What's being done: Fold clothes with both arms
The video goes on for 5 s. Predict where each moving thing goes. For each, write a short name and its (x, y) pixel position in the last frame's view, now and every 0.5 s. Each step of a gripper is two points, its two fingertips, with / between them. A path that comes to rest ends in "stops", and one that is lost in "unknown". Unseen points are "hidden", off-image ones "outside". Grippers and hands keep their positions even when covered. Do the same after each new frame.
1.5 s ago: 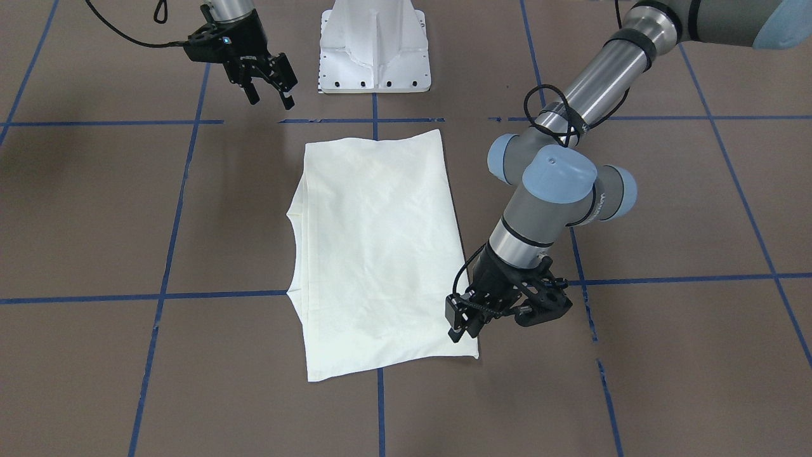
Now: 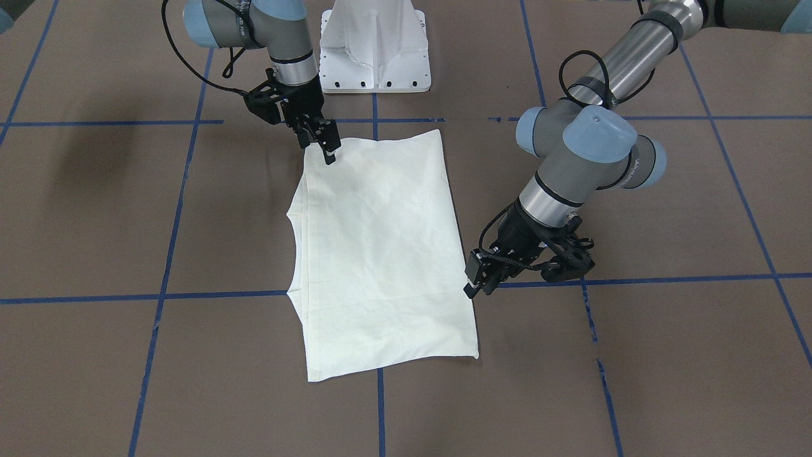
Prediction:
cream white shirt: (379, 254) (379, 254) (379, 254) (379, 254) (379, 254) (379, 254) (376, 246) (373, 239) stops
robot's left gripper: (484, 293)/(468, 296) (487, 292)/(470, 295) (487, 292)/(471, 295) (486, 291)/(470, 294) (488, 288)/(472, 291) (486, 269)/(471, 271) (464, 216)/(450, 218) (445, 161)/(431, 164) (441, 135)/(426, 141) stops
robot's right gripper: (330, 163)/(307, 148) (333, 165)/(309, 150) (331, 164)/(310, 150) (325, 159)/(321, 156) (331, 162)/(331, 162) (331, 151)/(330, 151) (324, 132)/(324, 132) (323, 127)/(322, 127) stops

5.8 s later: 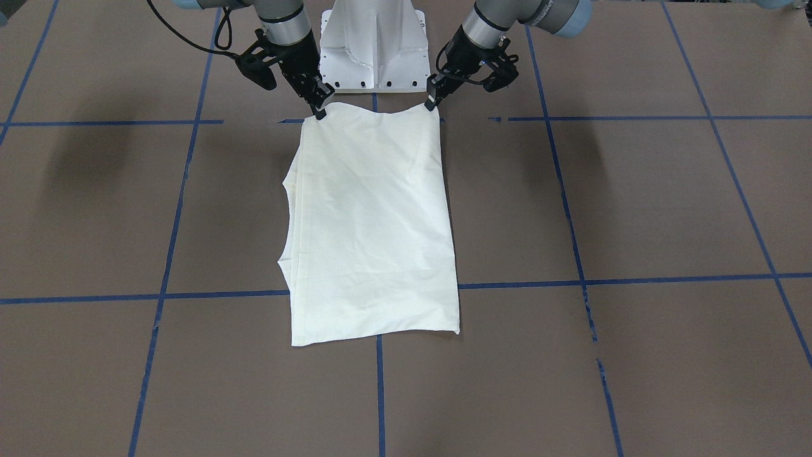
cream white shirt: (372, 227) (369, 211) (369, 221) (369, 230) (370, 241) (371, 249) (372, 255) (373, 260) stops
robot's left gripper: (427, 109)/(426, 110) (416, 81)/(415, 81) (422, 119)/(421, 120) (429, 152)/(428, 152) (435, 188)/(433, 189) (443, 216)/(442, 216) (444, 240)/(443, 240) (450, 269)/(449, 270) (476, 315)/(459, 321) (485, 300)/(471, 303) (476, 284)/(476, 284)
robot's right gripper: (321, 117)/(320, 116) (305, 97)/(304, 96) (303, 139)/(302, 139) (309, 170)/(308, 170) (315, 199)/(314, 198) (316, 228)/(315, 227) (319, 253)/(318, 252) (314, 267)/(313, 266) (311, 309)/(293, 293) (329, 304)/(294, 277) (337, 282)/(322, 271)

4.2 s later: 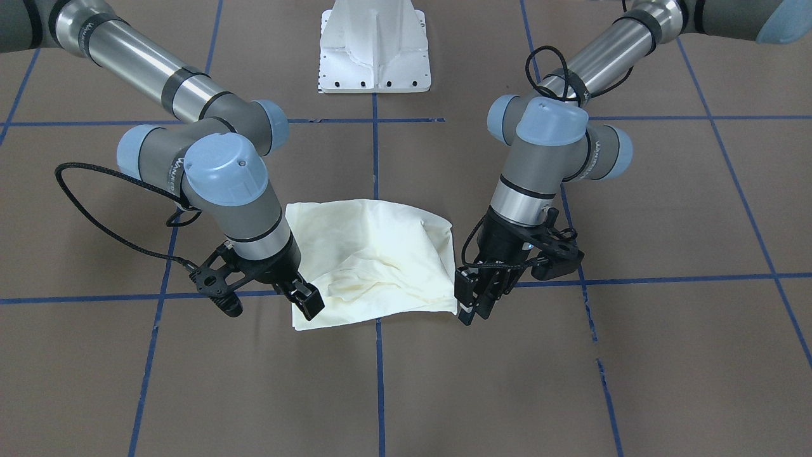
cream white shirt: (370, 261) (371, 261) (372, 261) (373, 261) (374, 261) (375, 260) (375, 258) (374, 257) (373, 257) (377, 255) (390, 253)
robot's left gripper: (481, 317)/(464, 323) (485, 292)/(472, 296) (473, 280)/(473, 280) (443, 254)/(443, 254) (428, 227)/(427, 227) (425, 204)/(425, 204) (432, 195)/(431, 195) (446, 171)/(446, 171) (413, 165)/(413, 165) (405, 193)/(405, 193) (432, 221)/(432, 221)
robot's right gripper: (312, 314)/(286, 292) (335, 297)/(302, 271) (334, 276)/(329, 273) (333, 280)/(333, 280) (334, 285)/(334, 285) (334, 285)/(334, 285) (334, 285)/(334, 285) (332, 286)/(332, 286) (283, 284)/(280, 281) (267, 287)/(246, 269) (264, 286)/(235, 260)

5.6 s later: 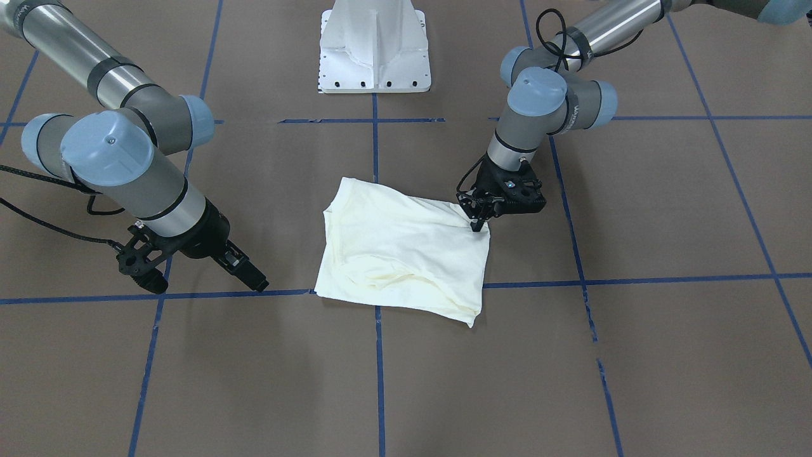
robot's left gripper: (473, 231)/(473, 231) (476, 208)/(476, 208) (518, 174)/(518, 174) (665, 184)/(665, 184) outside outside outside outside outside stops
robot's right gripper: (264, 286)/(235, 260) (265, 286)/(235, 259) (217, 288)/(187, 263) (69, 279)/(28, 265) outside outside outside outside outside outside outside

